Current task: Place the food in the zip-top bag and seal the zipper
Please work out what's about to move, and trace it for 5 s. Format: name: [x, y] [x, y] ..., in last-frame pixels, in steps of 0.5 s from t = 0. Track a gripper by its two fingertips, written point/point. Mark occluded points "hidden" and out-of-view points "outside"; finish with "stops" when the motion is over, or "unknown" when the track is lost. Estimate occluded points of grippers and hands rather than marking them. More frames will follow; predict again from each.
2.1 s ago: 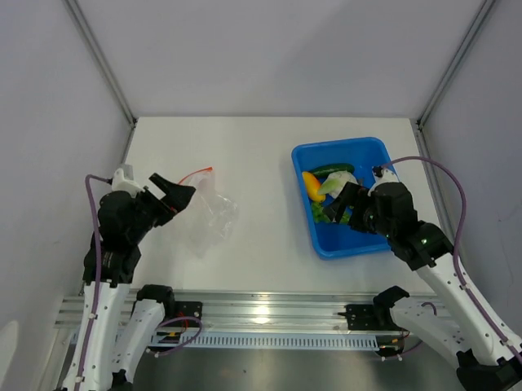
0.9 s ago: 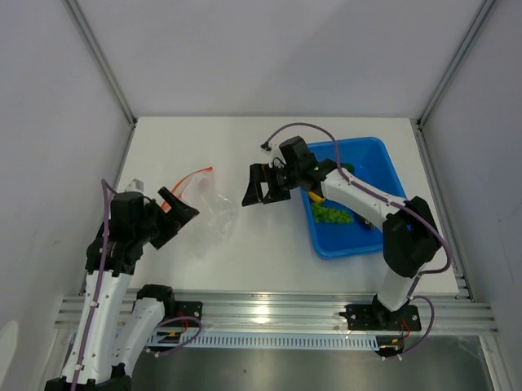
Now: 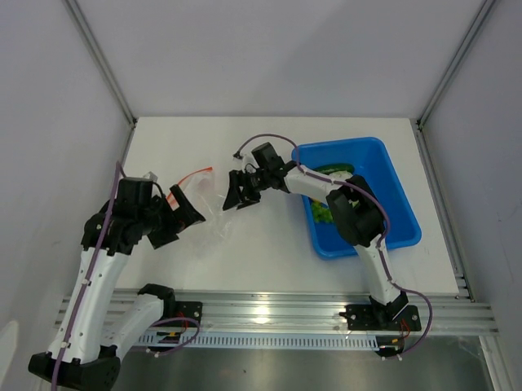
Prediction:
clear zip-top bag with orange zipper: [201, 211] [215, 225] [230, 211] [240, 224] [241, 227] [241, 224] [241, 225] [234, 218] [222, 212] [217, 211] [227, 220]
robot's left gripper: [179, 235]/[203, 218] [188, 235]/[206, 213] [204, 234]/[211, 204] [207, 226]/[210, 194] [208, 226]/[210, 195] [208, 225]/[211, 197] [214, 211]/[215, 207] [206, 197]/[206, 197] [205, 189]/[205, 189] [213, 199]/[213, 199] [230, 209]/[230, 209]
robot's right gripper: [224, 209]/[234, 208] [236, 219]/[236, 219] [250, 220]/[250, 220] [260, 238]/[260, 238] [264, 242]/[264, 242] [266, 240]/[266, 240] [264, 243]/[264, 243] [260, 239]/[271, 219] [278, 171]/[300, 163] [311, 184]/[334, 187] [328, 185]/[352, 185]

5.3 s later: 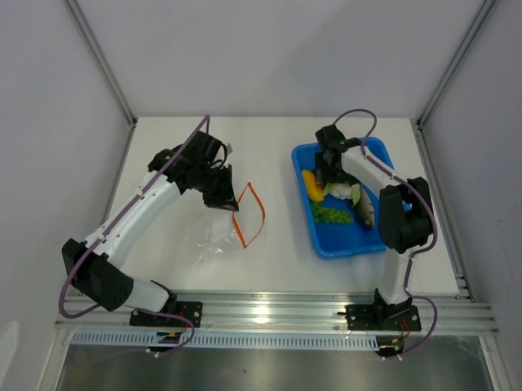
clear zip-top bag with orange zipper: [232, 225] [235, 223] [238, 222] [243, 216] [245, 209] [243, 202] [244, 194] [248, 194] [251, 196] [256, 201] [260, 208]
white cauliflower: [342, 187] [344, 184] [343, 182] [329, 172] [301, 167] [282, 169] [271, 182] [265, 187] [262, 187] [260, 204] [255, 221]
robot's left gripper: [238, 209]/[238, 209] [241, 207]/[241, 207] [244, 207]/[244, 207] [249, 202]/[249, 202] [249, 192]/[249, 192] [249, 184]/[249, 184] [247, 181]/[247, 181] [250, 184]/[250, 184] [249, 186]/[249, 186] [260, 180]/[260, 180] [260, 183]/[260, 183]
robot's right gripper: [328, 185]/[351, 184] [339, 182]/[343, 181] [341, 182]/[343, 182] [334, 167]/[337, 168] [308, 163]/[310, 164] [293, 163]/[293, 165] [280, 175]/[281, 178] [275, 179]/[275, 182] [269, 179]/[270, 181] [266, 190]/[272, 196] [261, 183]/[275, 193]

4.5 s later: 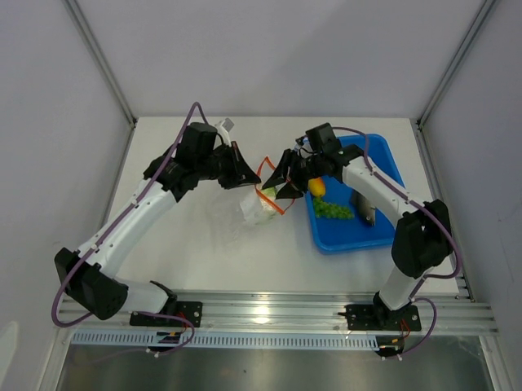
clear zip-top bag with orange zipper: [256, 202] [261, 208] [261, 211] stops
white cauliflower: [259, 206] [255, 223] stops
green grapes: [332, 209] [332, 209] [332, 209] [332, 209] [332, 209] [332, 209] [332, 210] [331, 208] [333, 202] [333, 187] [294, 164]
robot's left gripper: [260, 180]/[260, 180] [260, 184]/[260, 184] [251, 200]/[251, 200] stops
robot's right gripper: [264, 188]/[273, 197] [263, 180]/[277, 190] [301, 151]/[316, 160] [328, 180]/[345, 188] [327, 203]/[345, 206] [321, 213]/[343, 209] [322, 213]/[341, 209] [329, 212]/[336, 211] [334, 205]/[340, 204] [332, 192]/[338, 192] [294, 173]/[298, 172]

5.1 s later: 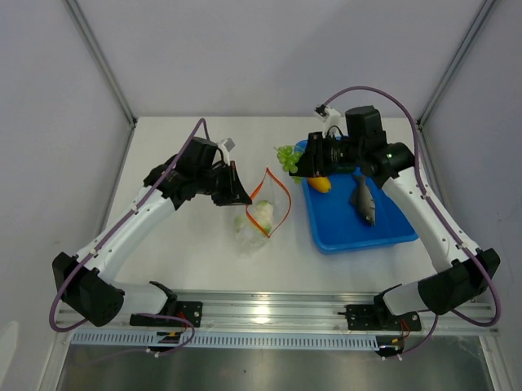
green grapes: [290, 161] [269, 181] [265, 206] [268, 213] [258, 234] [255, 239] stops
robot's right gripper: [291, 172]/[295, 171] [269, 192]/[270, 191] [268, 214]/[269, 213] [271, 223]/[274, 222] [264, 221]/[275, 215] [268, 207]/[282, 201] [327, 163]/[355, 168] [353, 191]/[379, 199] [352, 210]/[377, 218] [355, 213]/[371, 219] [354, 211]/[367, 216]

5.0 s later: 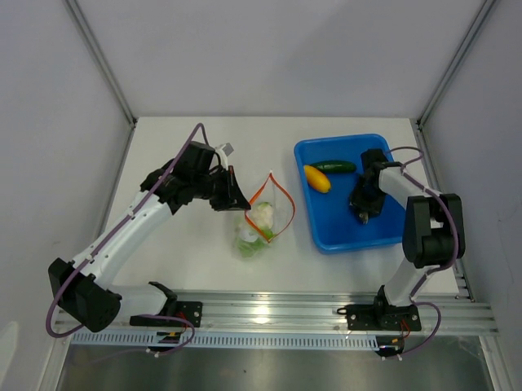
gray fish: [360, 200] [338, 176] [309, 185] [305, 211] [295, 217] [291, 220] [286, 218] [280, 219] [280, 218] [277, 214] [276, 216]
robot's left gripper: [250, 207]/[250, 207] [250, 207]/[250, 207] [252, 207]/[252, 207] [254, 204]/[254, 204] [255, 203]/[255, 203] [254, 210]/[254, 210] [260, 217]/[260, 217] [265, 215]/[265, 215] [267, 209]/[267, 209] stops
robot's right gripper: [355, 212]/[367, 217] [333, 192]/[345, 196] [304, 204]/[313, 208] [302, 233]/[313, 239] [301, 231]/[314, 232] [296, 239]/[310, 238] [289, 234]/[303, 231] [278, 235]/[291, 234] [277, 225]/[288, 230] [280, 211]/[287, 219] [275, 217]/[282, 222]

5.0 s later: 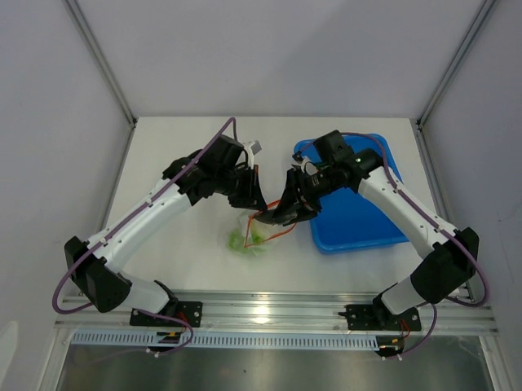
gray fish: [276, 216] [284, 212] [280, 215] [274, 221] [272, 226] [270, 226] stops
dark green cucumber: hidden hidden hidden [333, 166] hidden [333, 166] [333, 166] [333, 166] hidden [343, 173] [344, 173]
robot's left gripper: [267, 208]/[267, 208] [268, 212]/[268, 212] [268, 211]/[268, 211] [260, 214]/[260, 214] [260, 212]/[260, 212] [257, 213]/[257, 213] [254, 214]/[254, 214] [254, 214]/[254, 214] [252, 212]/[252, 212] stops
robot's right gripper: [275, 217]/[282, 222] [288, 218]/[299, 218] [278, 221]/[289, 220] [269, 229]/[281, 228] [260, 226]/[282, 222] [294, 177]/[318, 177] [332, 179]/[356, 183] [317, 182]/[340, 187] [310, 187]/[331, 192] [308, 184]/[325, 189] [309, 186]/[322, 189]

